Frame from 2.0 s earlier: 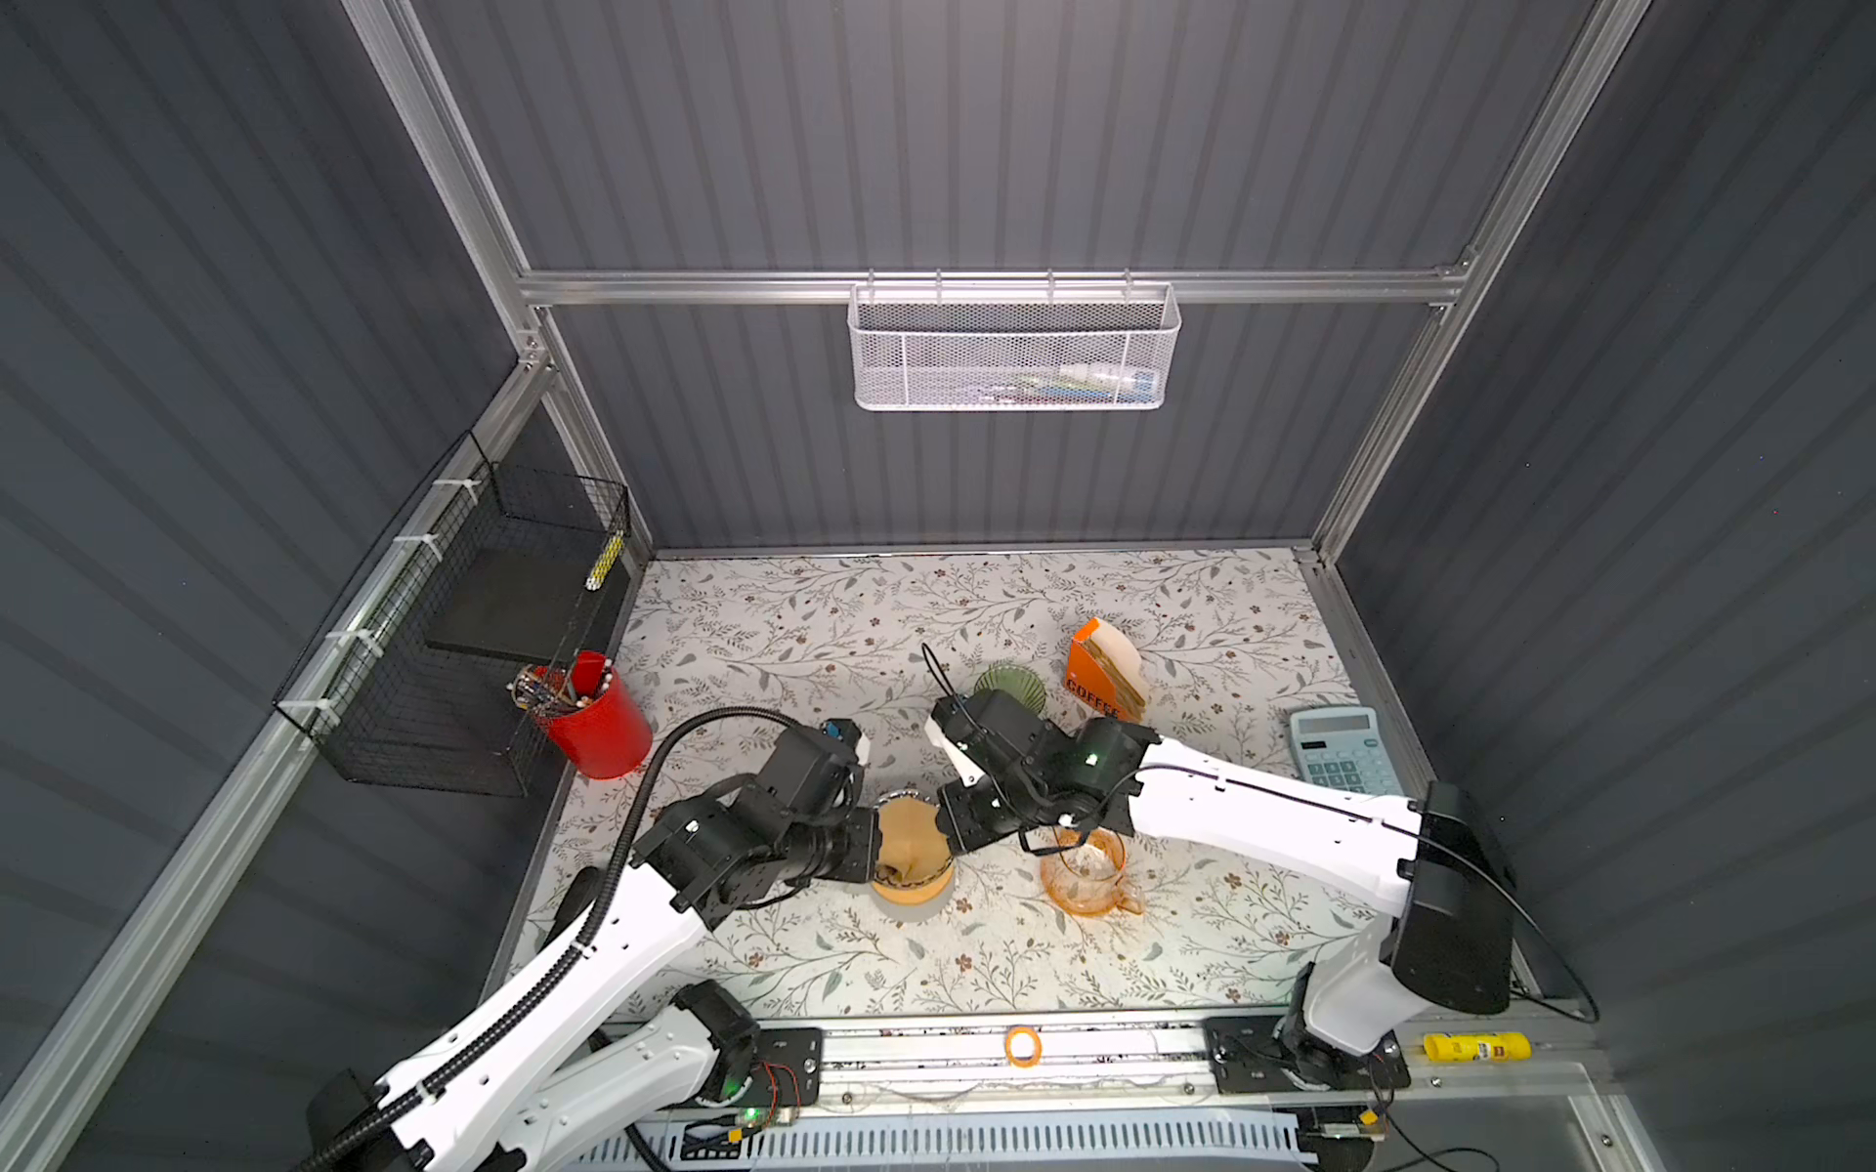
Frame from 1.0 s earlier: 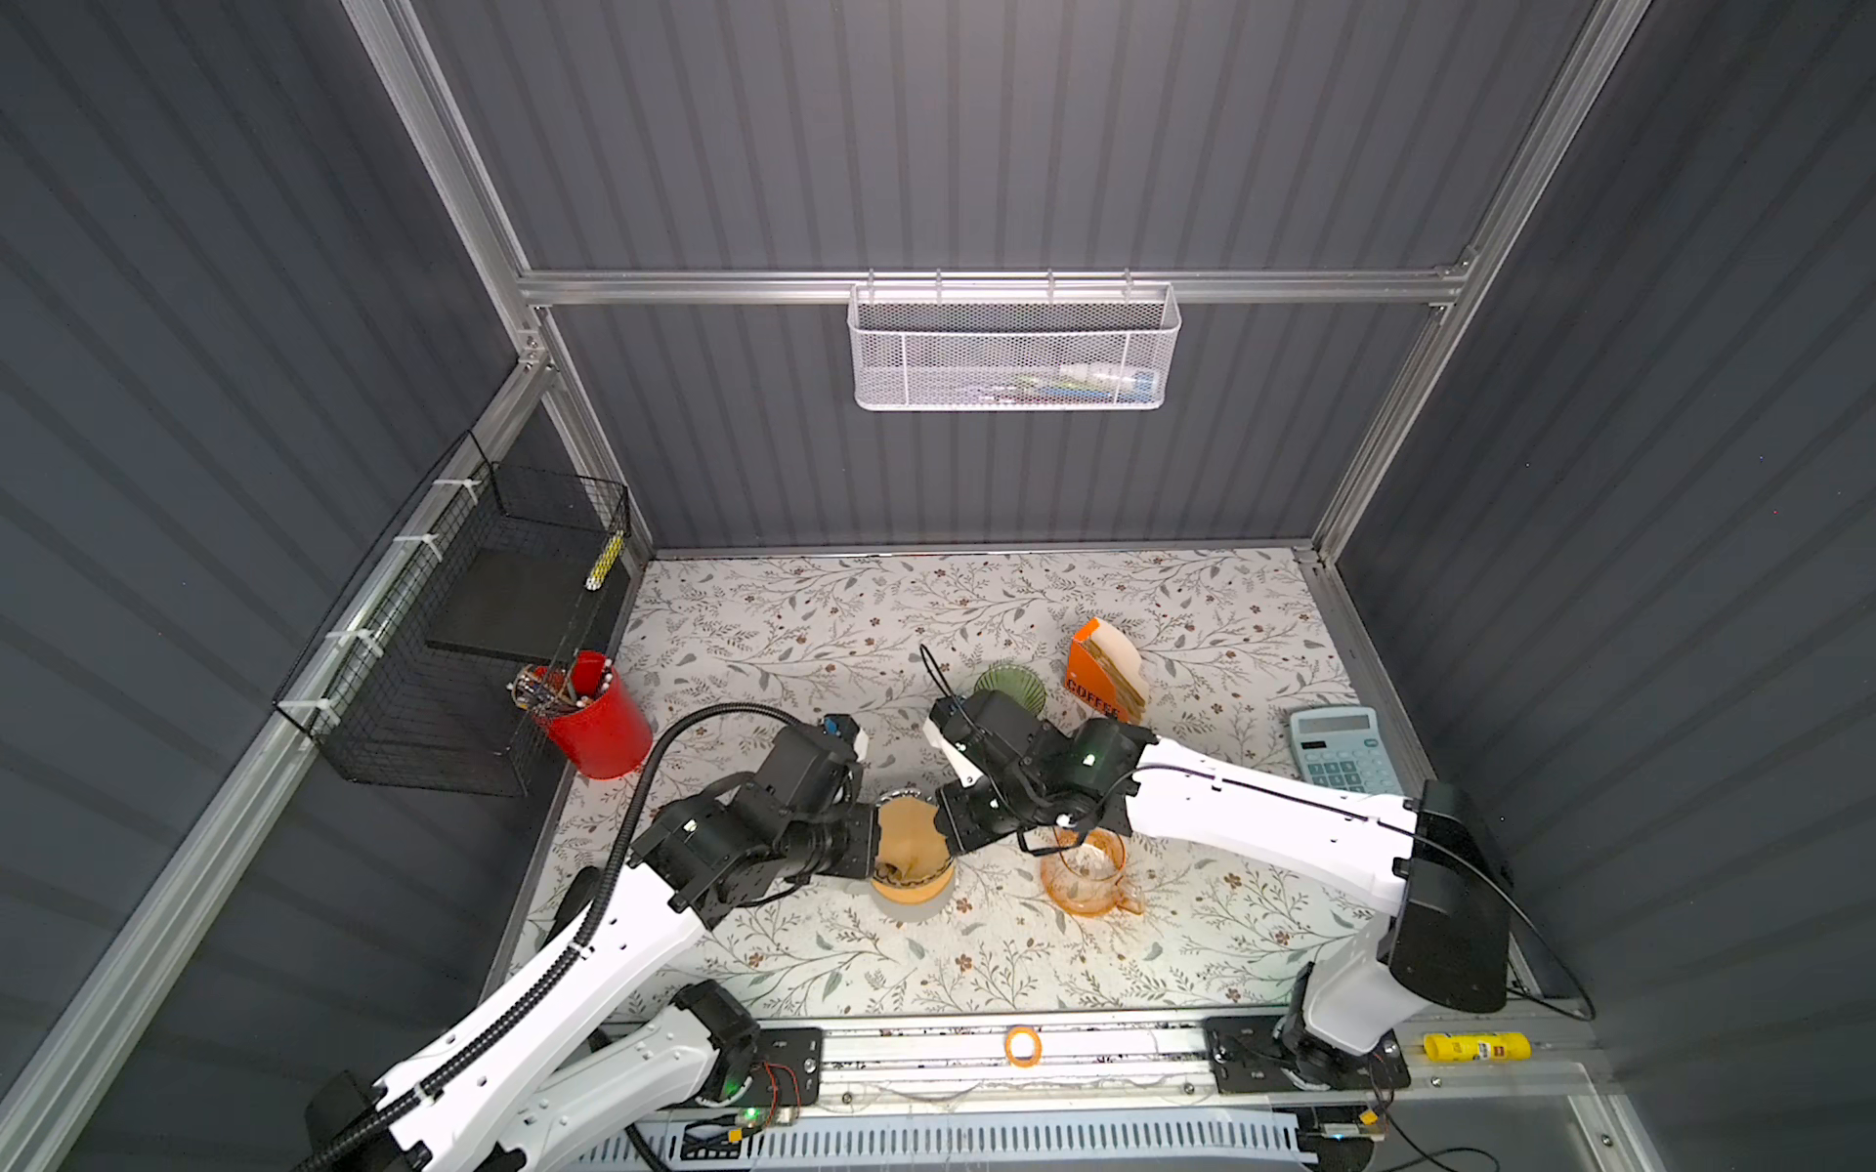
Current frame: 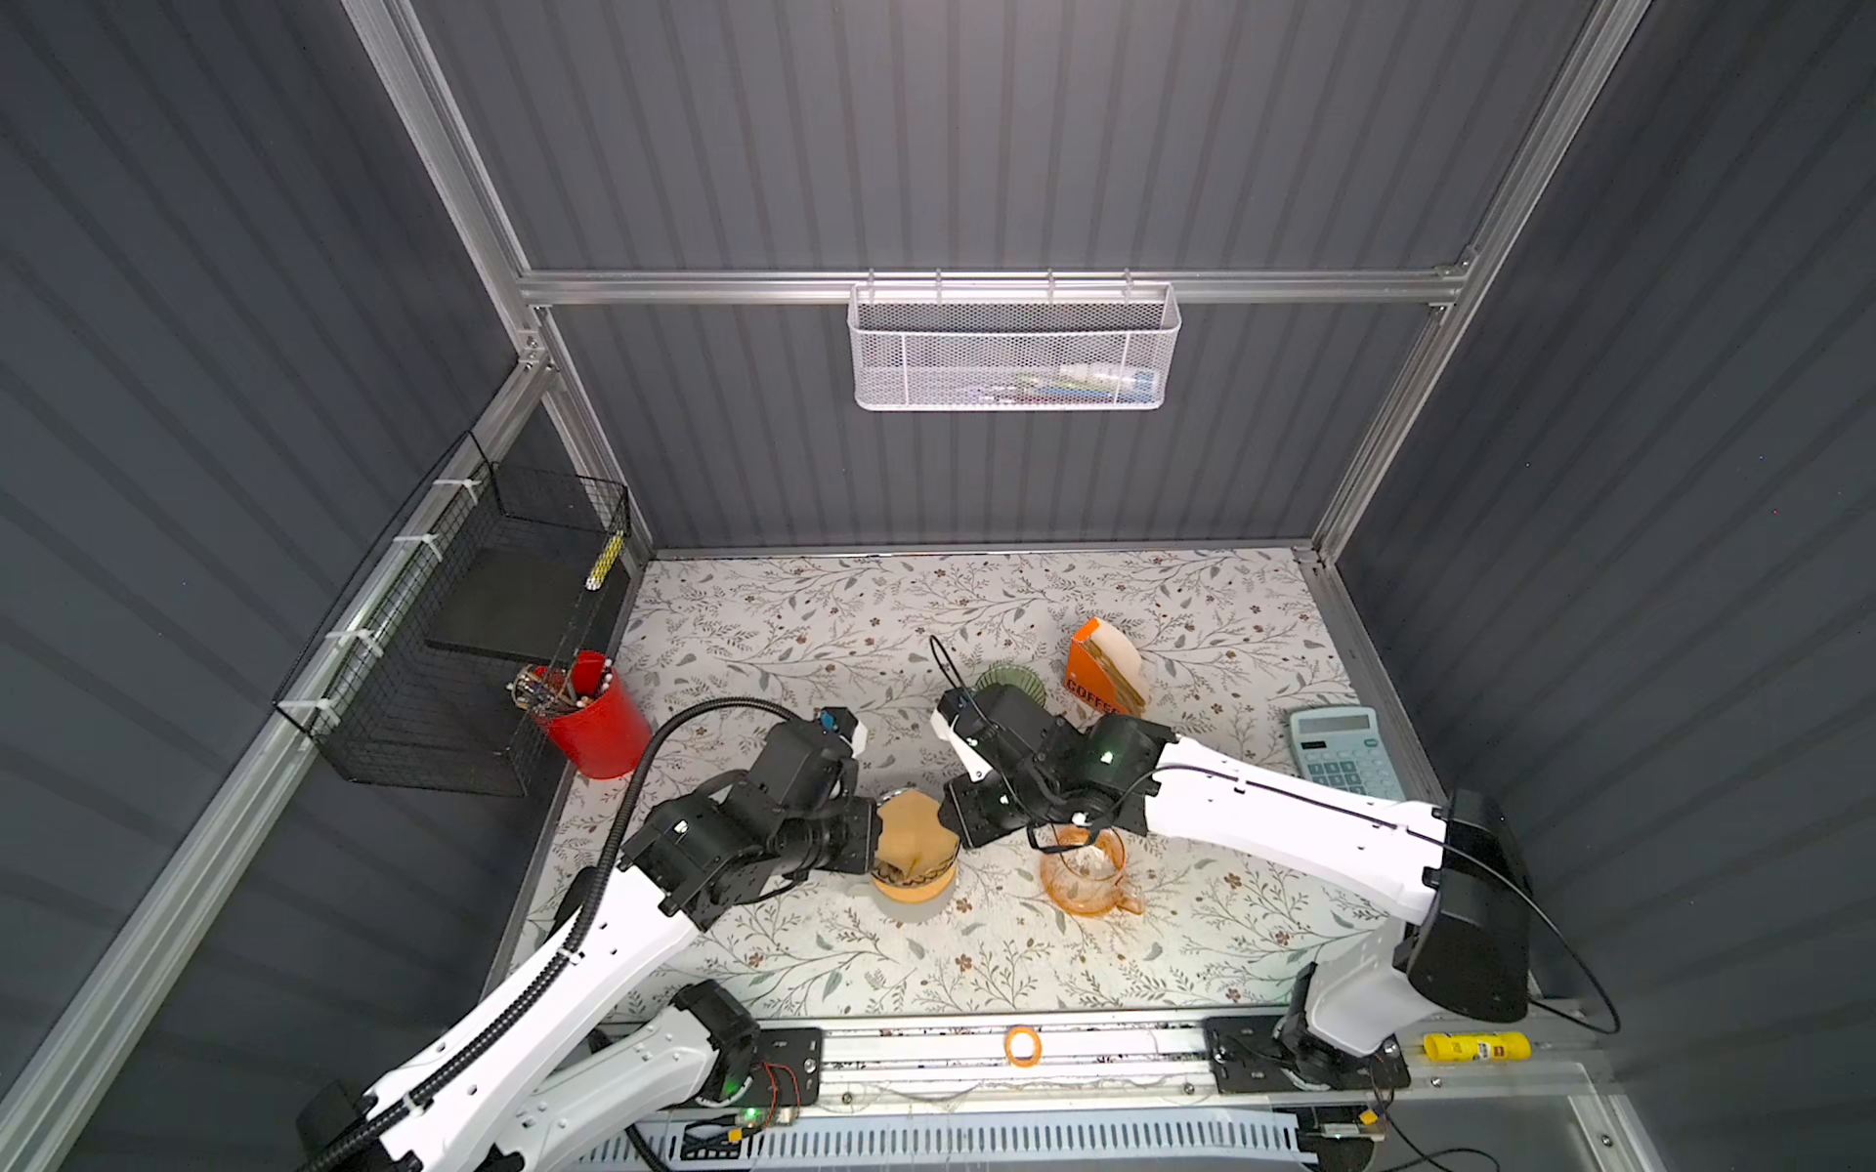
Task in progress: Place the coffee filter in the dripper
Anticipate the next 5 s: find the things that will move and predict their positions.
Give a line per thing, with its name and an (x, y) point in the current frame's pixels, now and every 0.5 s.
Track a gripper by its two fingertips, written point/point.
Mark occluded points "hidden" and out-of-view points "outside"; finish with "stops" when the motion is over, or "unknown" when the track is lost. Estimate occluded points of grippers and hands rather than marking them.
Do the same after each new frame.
robot's left gripper: (868, 825)/(879, 826) (877, 828)/(887, 829) (876, 833)/(886, 834) (878, 800)/(889, 801) (894, 764)/(908, 765) (929, 724)/(947, 725) (956, 713)/(974, 714) (956, 720)/(973, 720) stops
robot's right gripper: (939, 820)/(948, 817) (940, 821)/(944, 819) (938, 821)/(942, 820) (943, 805)/(951, 802) (995, 777)/(1003, 774) (1075, 773)/(1086, 772) (1139, 873)/(1157, 873) (1117, 884)/(1140, 881) (1117, 887)/(1138, 883) (1112, 900)/(1129, 895) (1117, 902)/(1127, 899)

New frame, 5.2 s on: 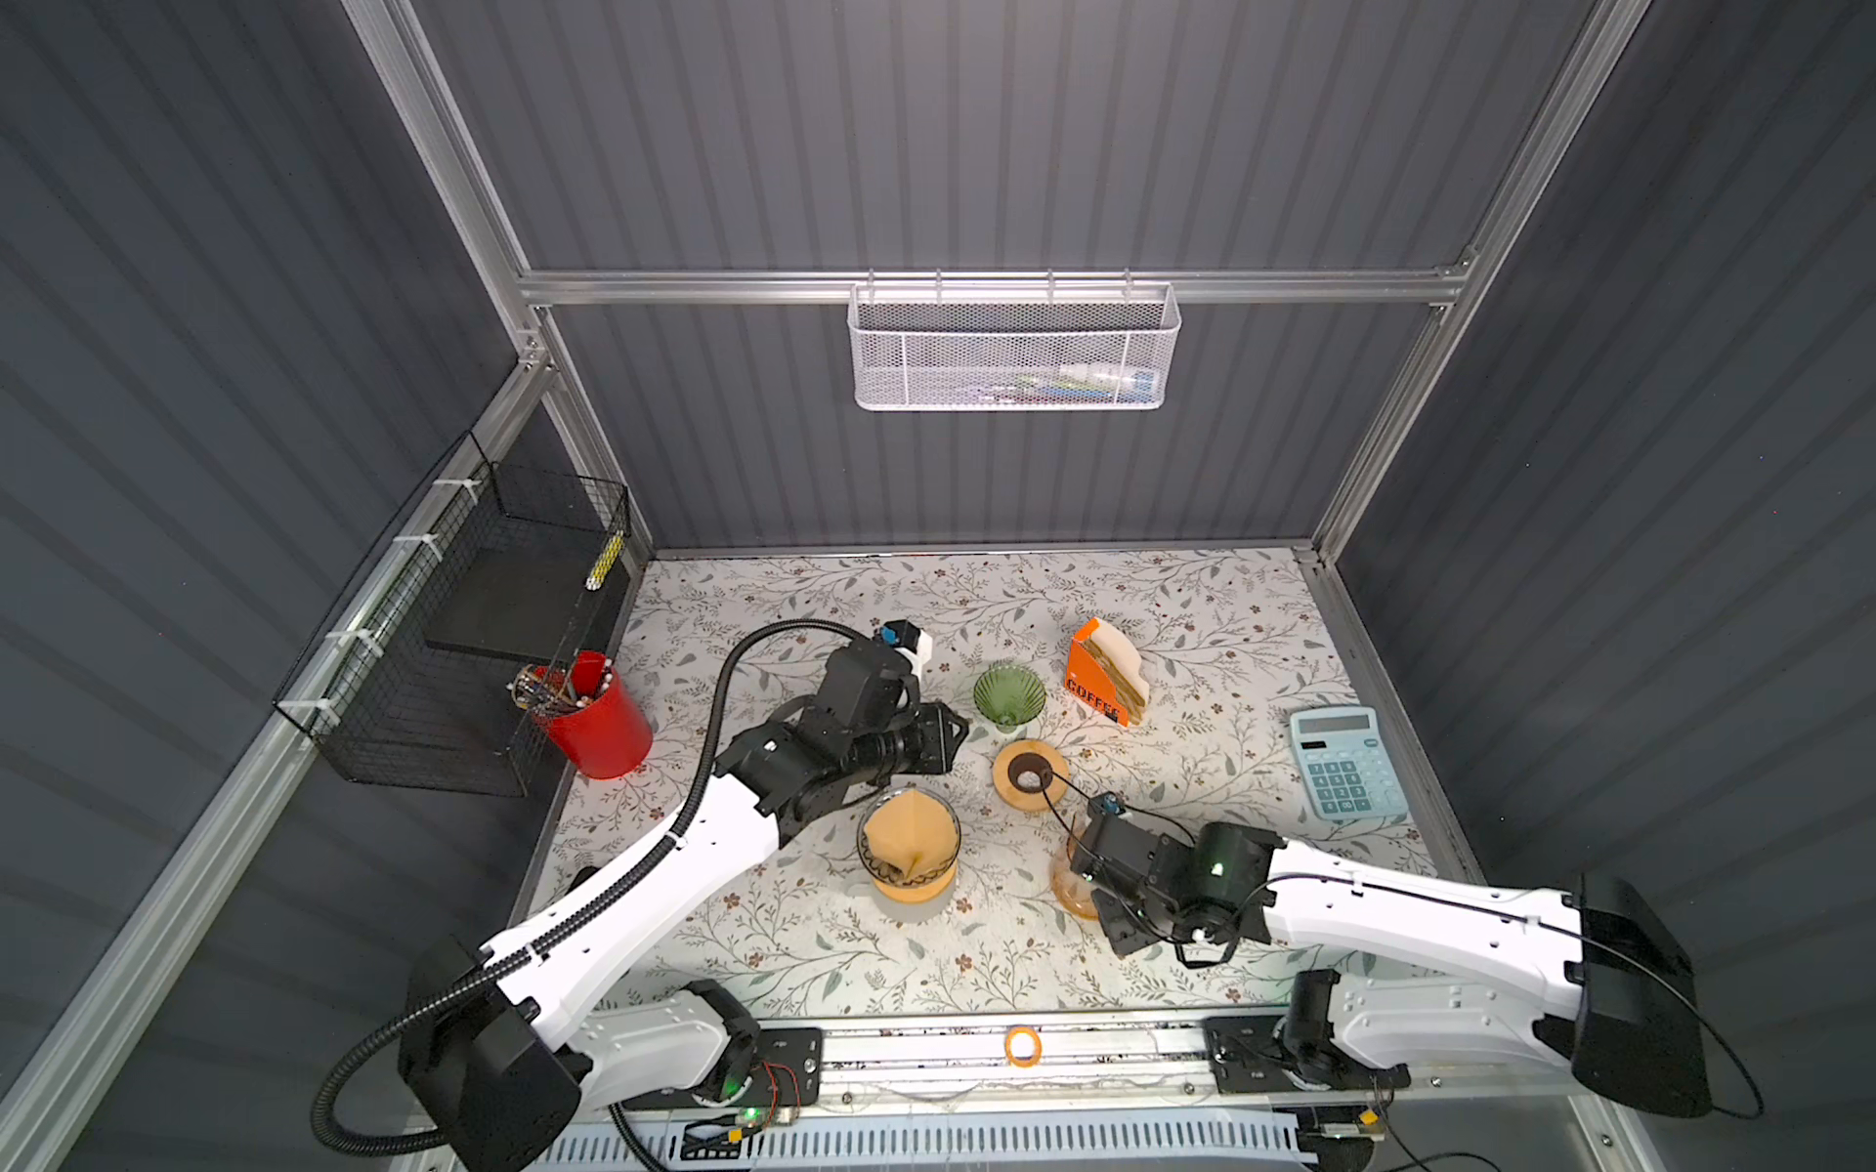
orange glass pitcher: (1093, 873) (1058, 897) (1050, 902) (1052, 902) (1053, 899) stops
robot's left gripper: (949, 727)/(966, 727) (946, 729)/(963, 729) (945, 727)/(961, 727) (945, 727)/(961, 727) (945, 727)/(961, 727) (945, 727)/(961, 727) (945, 727)/(961, 727) (944, 726)/(960, 726) (942, 727)/(959, 727) (945, 703)/(963, 704) (924, 690)/(941, 689)
robot's right gripper: (1114, 911)/(1124, 907) (1082, 934)/(1091, 929) (1073, 938)/(1095, 926) (1090, 943)/(1116, 930) (1105, 931)/(1133, 919) (1116, 913)/(1145, 902) (1117, 901)/(1146, 891) (1116, 895)/(1144, 885) (1109, 852)/(1141, 845) (1071, 771)/(1107, 767) (1047, 776)/(1085, 771)

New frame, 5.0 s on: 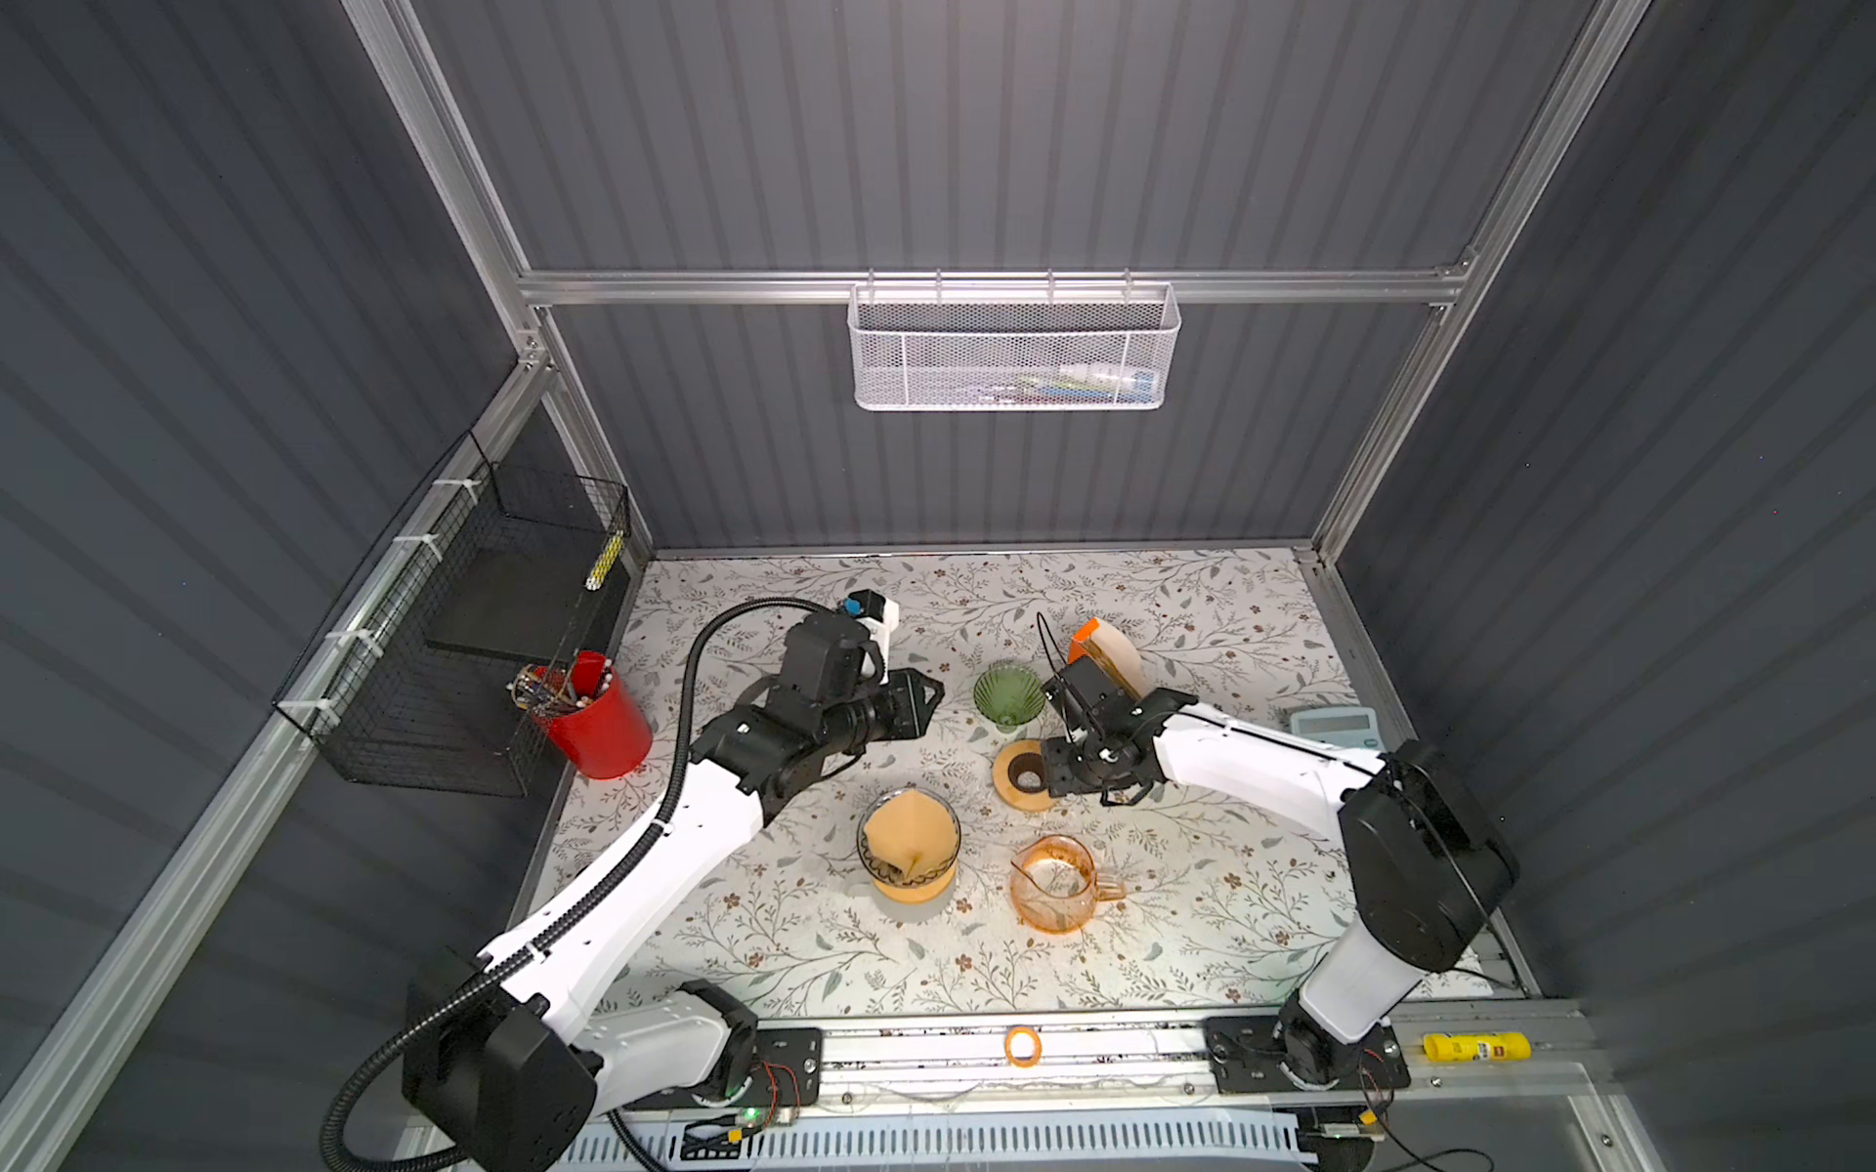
wooden ring holder: (1029, 774) (1029, 774) (1029, 774) (1029, 774) (1029, 774) (1031, 774) (1034, 774) (1046, 772) (1069, 778) (1077, 813) (1070, 858)
robot's right gripper: (1047, 776)/(1085, 771) (1041, 771)/(1077, 767) (1042, 774)/(1074, 770) (1044, 772)/(1067, 770) (1049, 765)/(1069, 763) (1044, 778)/(1070, 775) (1046, 776)/(1066, 774) (1056, 764)/(1076, 762) (1084, 772)/(1105, 770) (1096, 828)/(1117, 823) (1088, 855)/(1109, 849)

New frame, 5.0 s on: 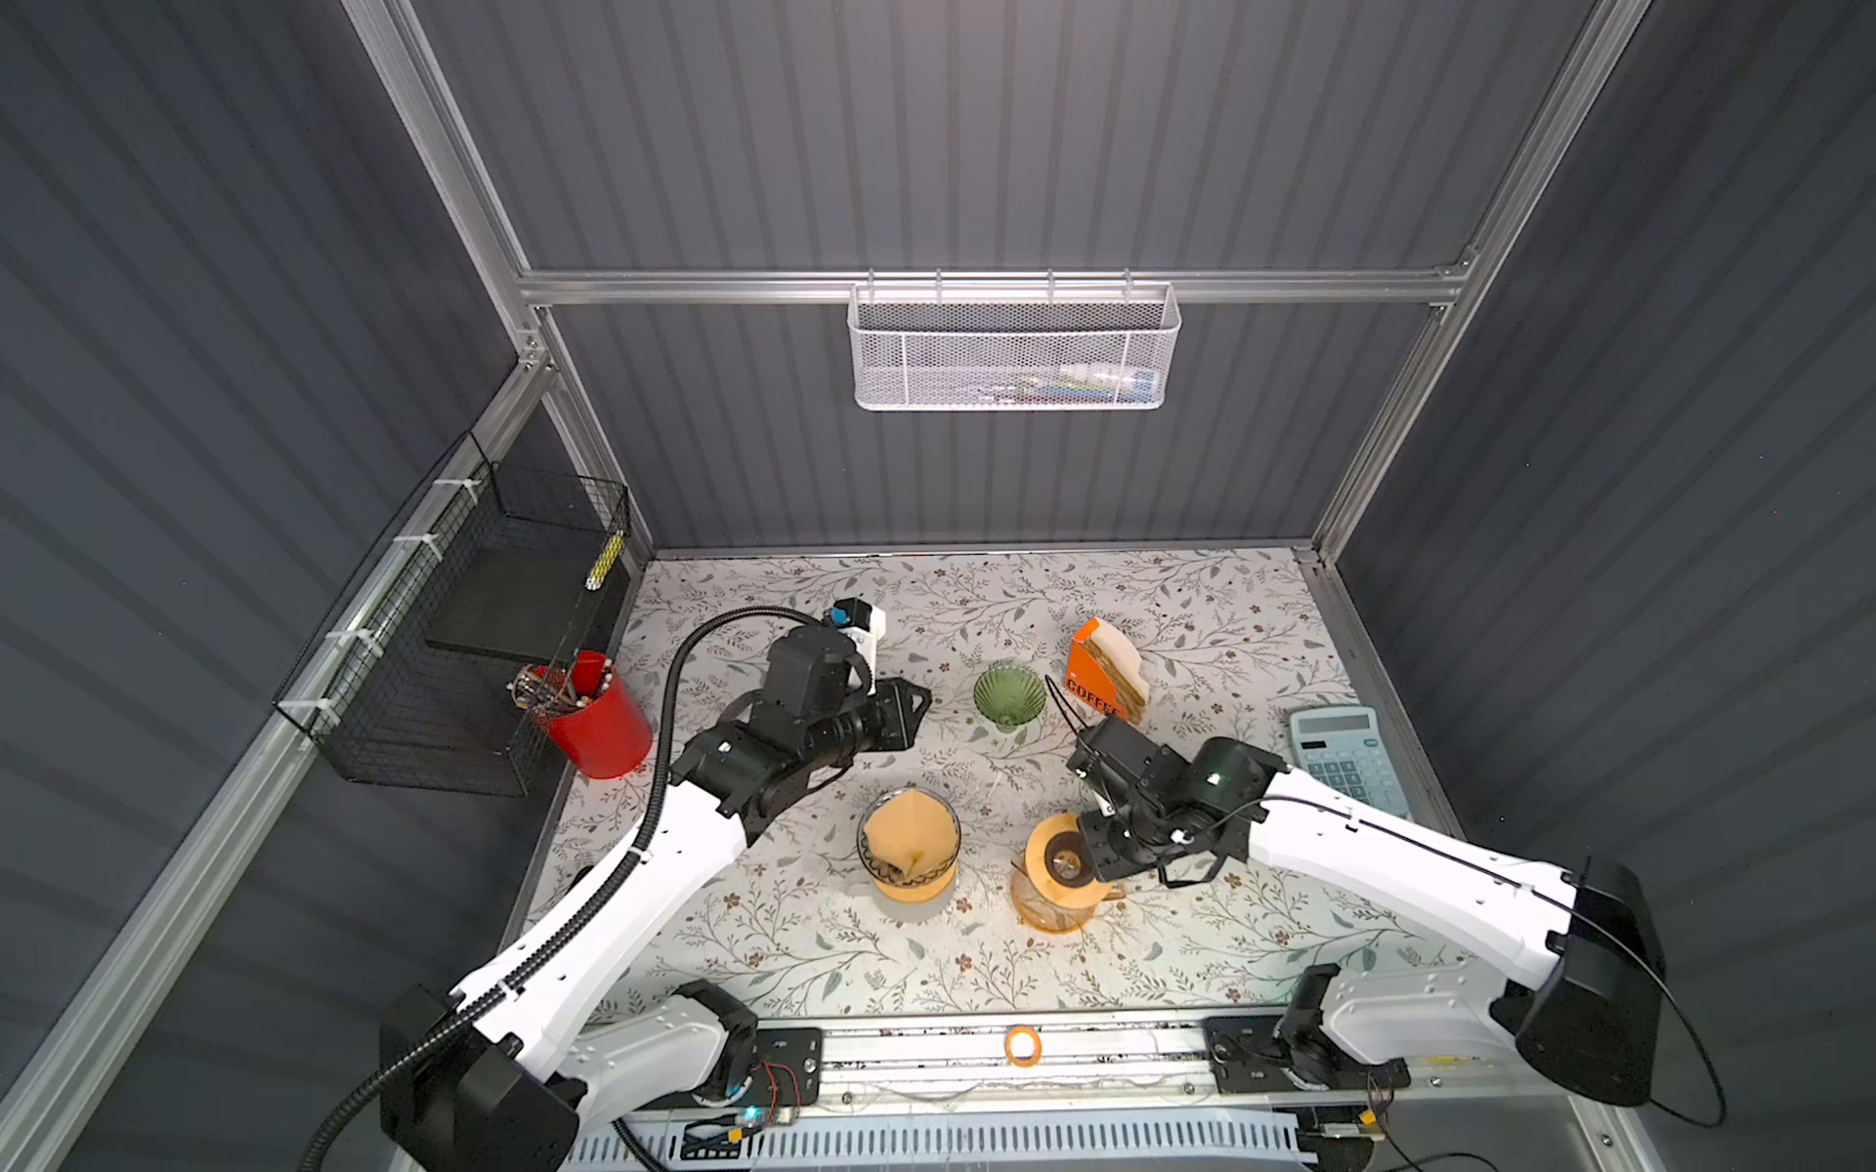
robot's right gripper: (1088, 855)/(1109, 849) (1081, 854)/(1102, 848) (1075, 855)/(1097, 849) (1077, 853)/(1099, 846) (1074, 853)/(1102, 844) (1067, 800)/(1100, 792) (1039, 688)/(1074, 689) (1024, 703)/(1056, 704) (1026, 701)/(1050, 703) (1021, 699)/(1039, 700) (1024, 696)/(1026, 696)

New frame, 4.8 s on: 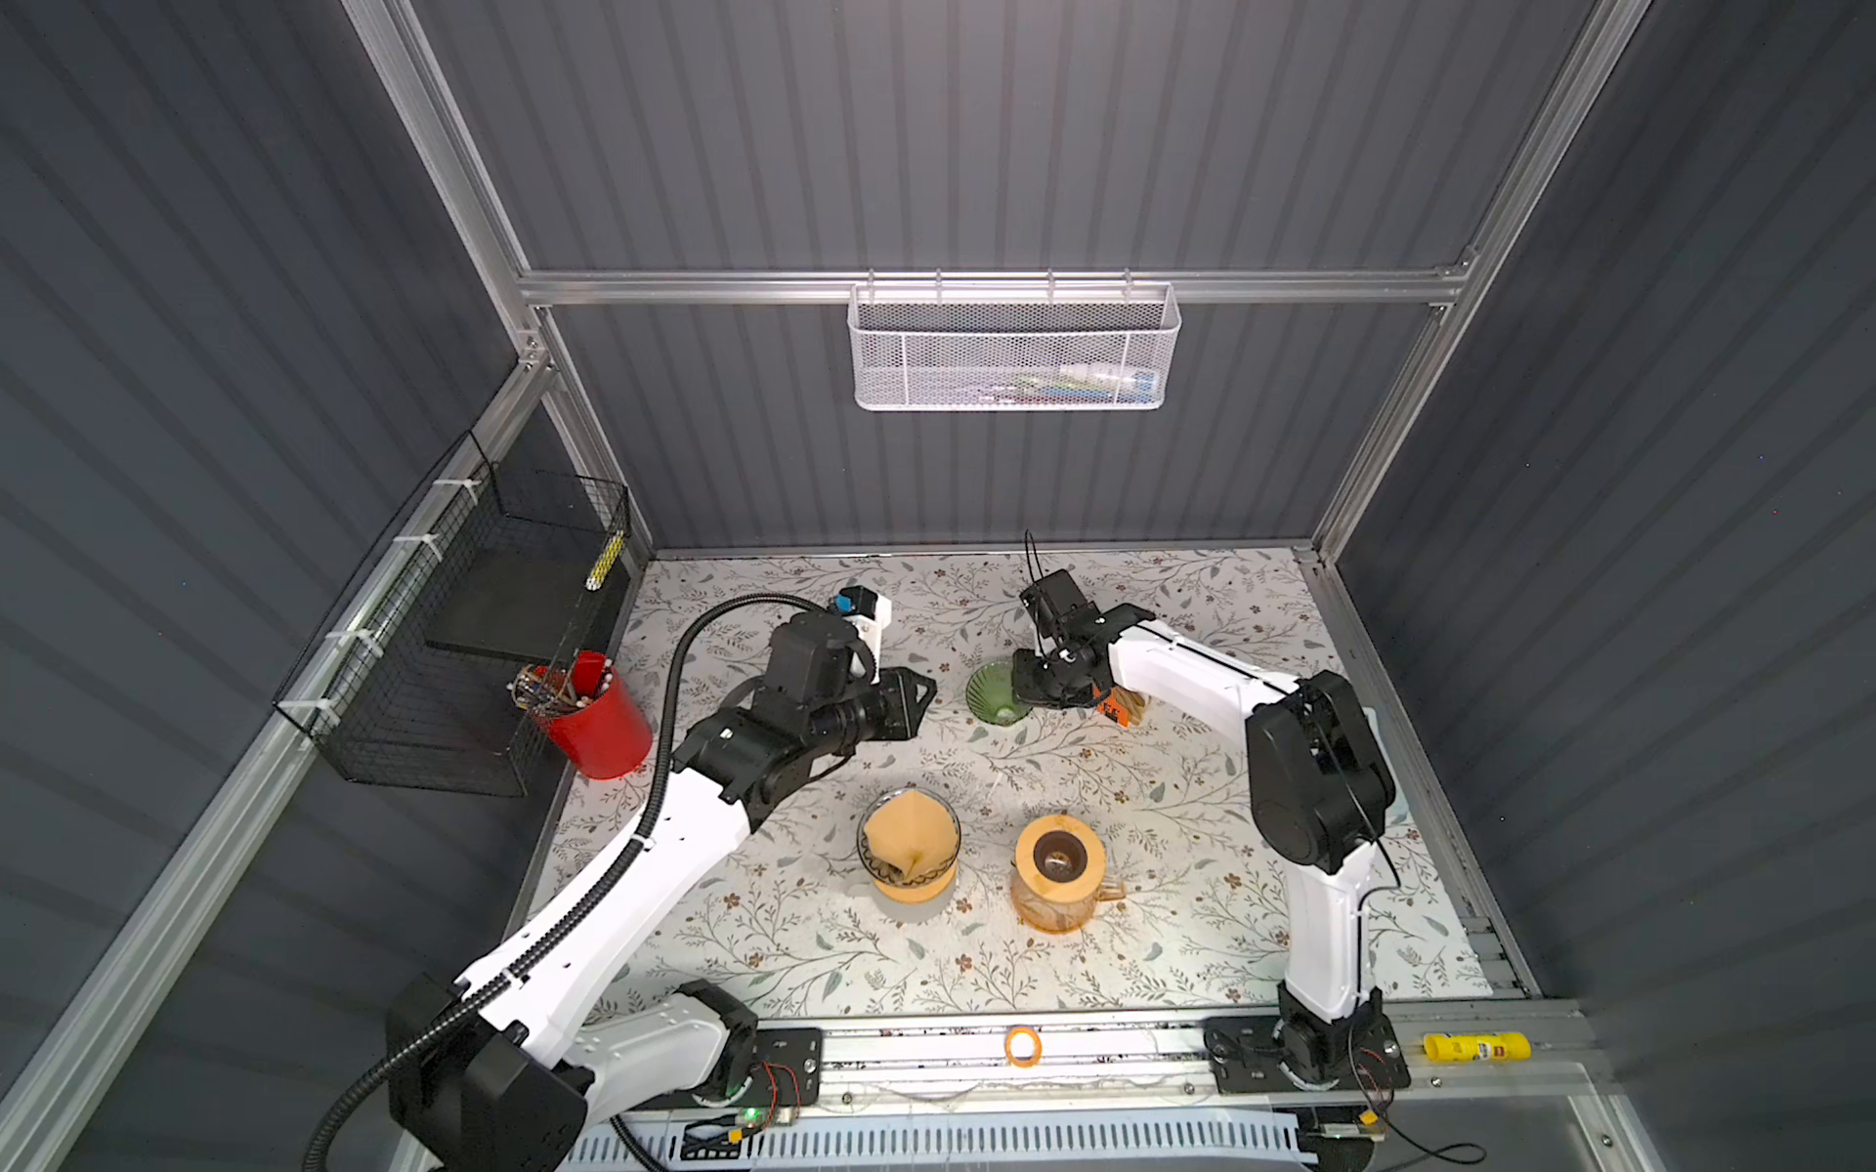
green glass dripper: (1000, 691) (1003, 686) (1035, 703) (1073, 758) (1094, 821) (1073, 837) (1060, 841) stops
robot's left gripper: (915, 686)/(931, 685) (914, 686)/(930, 686) (913, 692)/(930, 692) (924, 694)/(941, 695) (963, 713)/(979, 715) (987, 719)/(1001, 722) (970, 734)/(983, 738) (978, 757)/(990, 762) (989, 786)/(999, 791) (1010, 825)/(1019, 830) (1012, 826)/(1019, 830)
robot's right gripper: (1024, 695)/(1025, 695) (1027, 689)/(1029, 689) (1056, 700)/(1058, 700) (1099, 752)/(1101, 752) (1118, 814)/(1120, 814) (1104, 829)/(1106, 828) (1085, 828)/(1087, 828) stops

